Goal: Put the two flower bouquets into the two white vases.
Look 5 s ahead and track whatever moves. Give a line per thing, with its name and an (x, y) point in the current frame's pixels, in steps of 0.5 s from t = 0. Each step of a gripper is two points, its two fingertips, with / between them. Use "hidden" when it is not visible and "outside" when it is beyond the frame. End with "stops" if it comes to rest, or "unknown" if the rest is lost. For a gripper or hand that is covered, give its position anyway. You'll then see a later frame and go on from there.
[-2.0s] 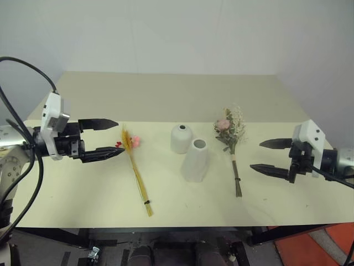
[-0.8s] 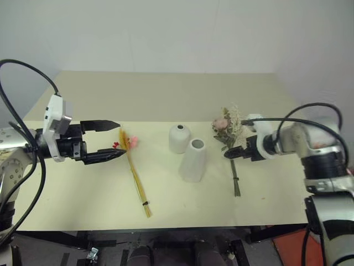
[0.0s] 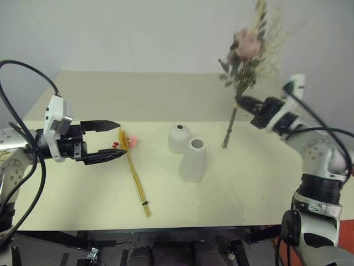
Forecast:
pink rose bouquet: (247, 62) (226, 45) (218, 57) (202, 73) (189, 73) (192, 68) (192, 67) (192, 67) (197, 62) (203, 54) (204, 60)
right gripper: (237, 96)/(235, 99) (216, 79)/(212, 82) (207, 86)/(204, 89) (204, 108)/(197, 116) (205, 117)/(192, 133) (205, 118)/(192, 134) (206, 107)/(194, 115) (194, 107)/(184, 111) (188, 103)/(182, 106) (188, 97)/(185, 98) (186, 100)/(183, 104)

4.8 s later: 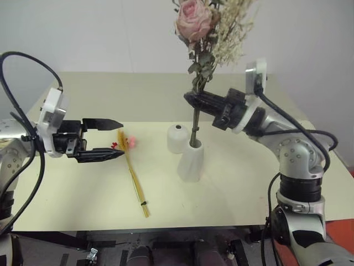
pink rose bouquet: (206, 51) (201, 74) (196, 93) (192, 108) (192, 108) (193, 108) (195, 108) stops
yellow wheat bouquet: (131, 165) (131, 165) (131, 165) (131, 165) (124, 168) (120, 130) (148, 70) (178, 49) (189, 52) (192, 57) (194, 70)
left gripper: (123, 126)/(125, 152) (124, 124)/(126, 151) (119, 132)/(125, 154) (110, 150)/(123, 164) (118, 156)/(125, 162) (120, 127)/(124, 128) (149, 67)/(153, 68) (179, 42)/(183, 43) (192, 46)/(195, 47) (194, 55)/(198, 56) (193, 70)/(198, 72)
right gripper: (186, 94)/(184, 96) (186, 111)/(182, 115) (204, 123)/(196, 137) (226, 131)/(218, 154) (239, 134)/(237, 160) (245, 134)/(244, 159) (241, 131)/(237, 151) (239, 132)/(233, 149) (239, 135)/(232, 153) stops

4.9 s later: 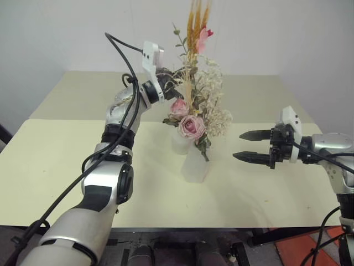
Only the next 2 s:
yellow wheat bouquet: (193, 68) (196, 80) (199, 87) stops
left gripper: (194, 68)/(197, 69) (191, 77)/(201, 82) (174, 88)/(189, 98) (131, 111)/(143, 127) (99, 130)/(108, 150)
right gripper: (239, 137)/(232, 155) (239, 136)/(232, 154) (241, 136)/(233, 154) (246, 137)/(239, 156) (252, 138)/(244, 157)

